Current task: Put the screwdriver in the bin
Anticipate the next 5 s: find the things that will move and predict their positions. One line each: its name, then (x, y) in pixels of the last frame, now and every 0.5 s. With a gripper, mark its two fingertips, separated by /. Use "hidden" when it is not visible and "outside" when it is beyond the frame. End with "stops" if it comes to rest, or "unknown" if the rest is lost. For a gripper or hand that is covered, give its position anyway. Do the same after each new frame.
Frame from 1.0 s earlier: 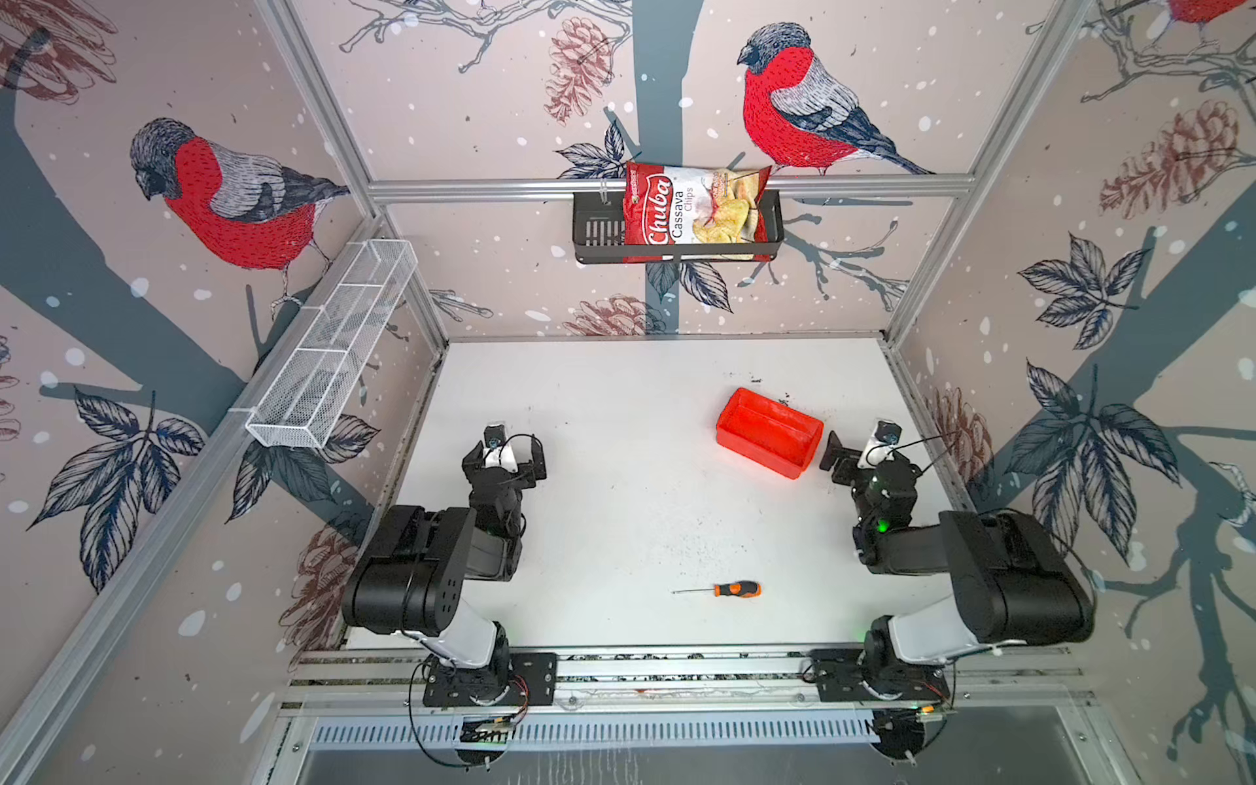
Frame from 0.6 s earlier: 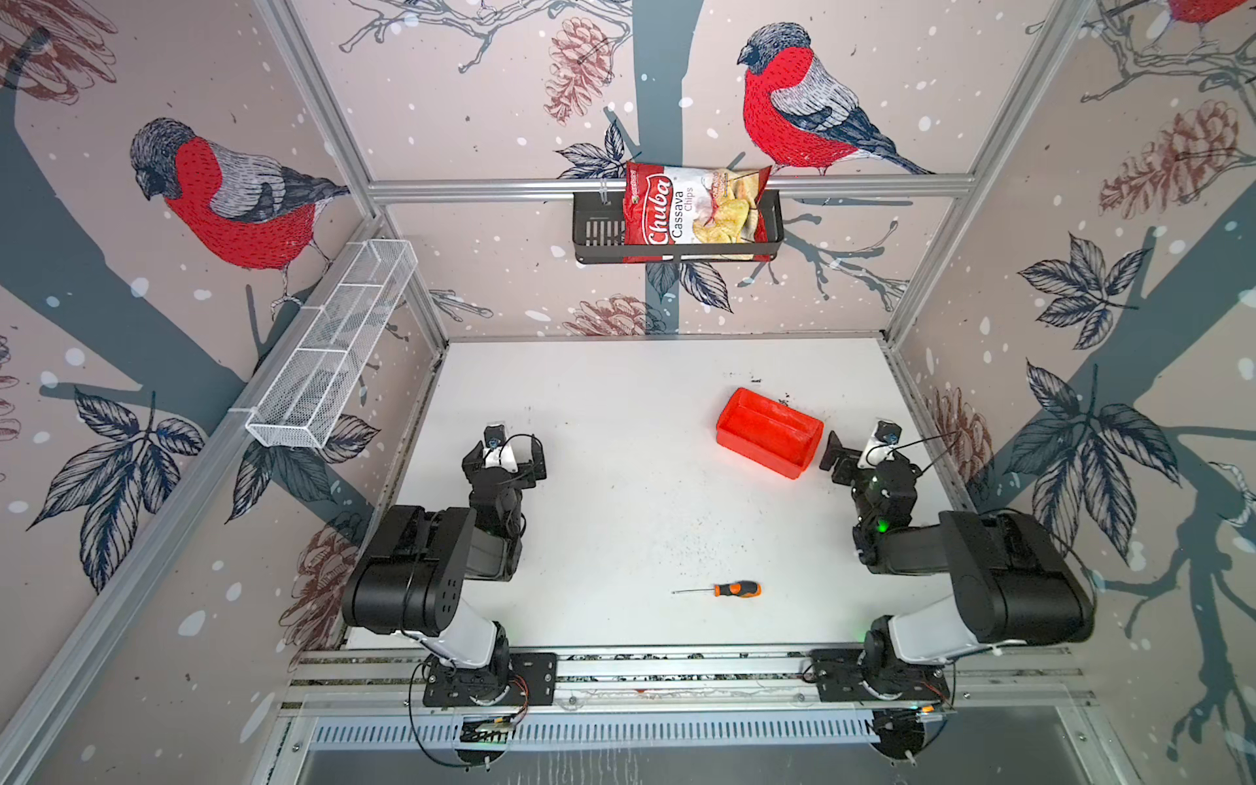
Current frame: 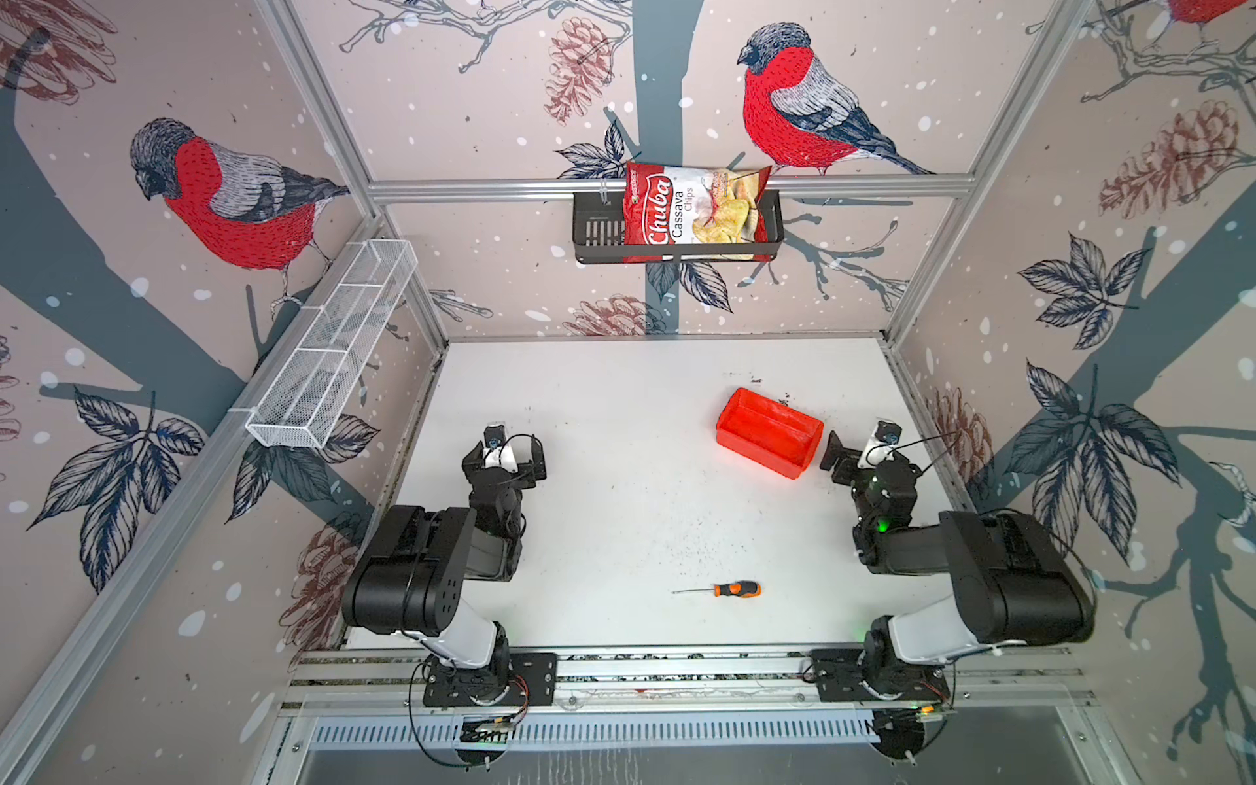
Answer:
orange and black screwdriver: (718, 589) (718, 589) (718, 589) (718, 589) (718, 589) (718, 589) (718, 589) (719, 587) (720, 570) (720, 506) (734, 459)
left gripper: (479, 442)/(538, 438) (483, 420)/(542, 418) (534, 426)/(584, 449) (560, 447)/(601, 485) (567, 459)/(605, 499) (575, 473)/(608, 518) (575, 476)/(608, 521) (575, 476)/(609, 522) (580, 472)/(615, 518) (608, 467)/(639, 516) (650, 462)/(676, 516)
right gripper: (832, 430)/(887, 432) (826, 420)/(883, 422) (802, 435)/(857, 422) (745, 503)/(783, 469) (716, 597)/(735, 547) (727, 613)/(738, 568) (733, 604)/(739, 577) (740, 598)/(742, 580) (741, 585)/(746, 568) (735, 526)/(745, 514) (744, 481)/(756, 469)

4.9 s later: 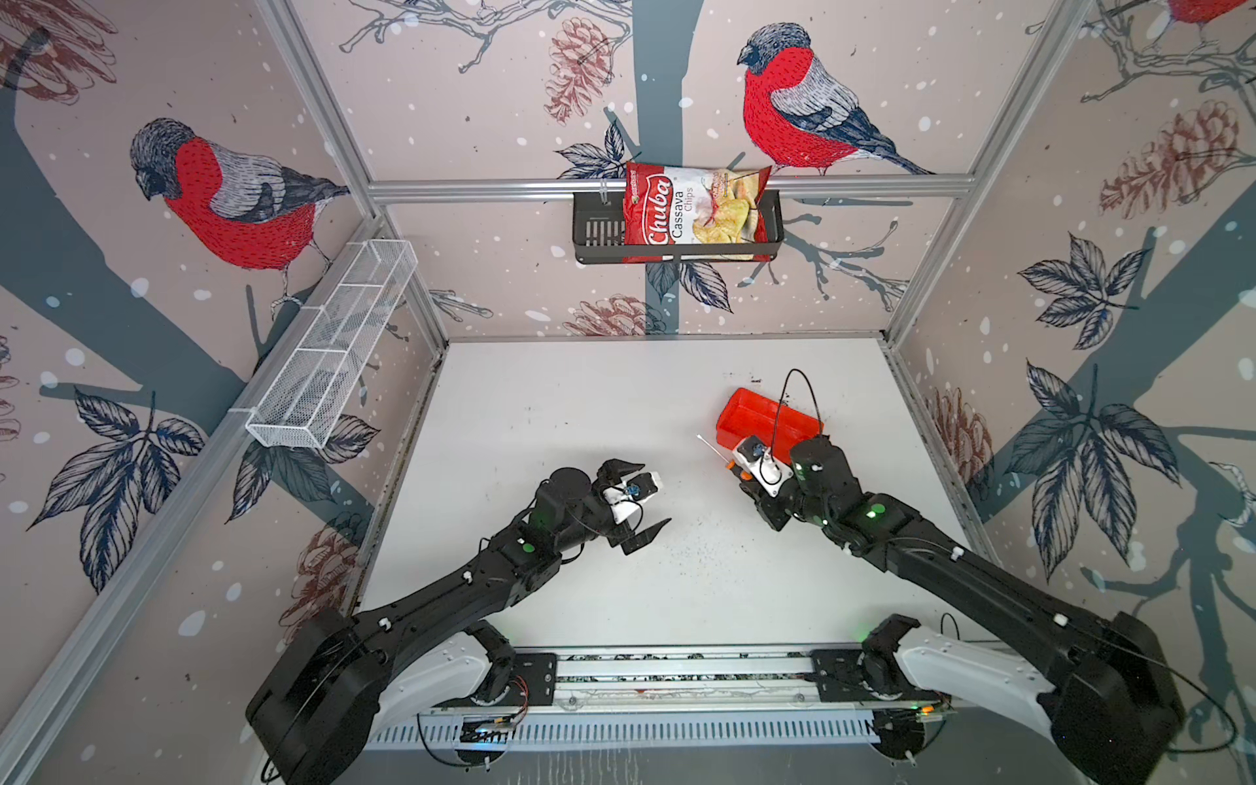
orange and black screwdriver: (730, 463) (761, 434) (775, 418) stops
left gripper: (646, 463)/(671, 518) (678, 453)/(708, 503) (706, 445)/(740, 491) (708, 450)/(743, 494) (709, 451)/(744, 493) (707, 451)/(742, 494) (702, 440)/(740, 484) (644, 424)/(693, 451) (551, 425)/(603, 437) (493, 431)/(548, 433) (487, 440)/(543, 438)
right gripper: (740, 485)/(752, 473) (772, 455)/(782, 444) (789, 440)/(797, 428) (784, 436)/(792, 425) (780, 436)/(788, 424) (779, 437)/(789, 421) (776, 428)/(791, 406) (780, 426)/(816, 404) (814, 434)/(865, 428) (825, 434)/(882, 435) (826, 435)/(883, 437)

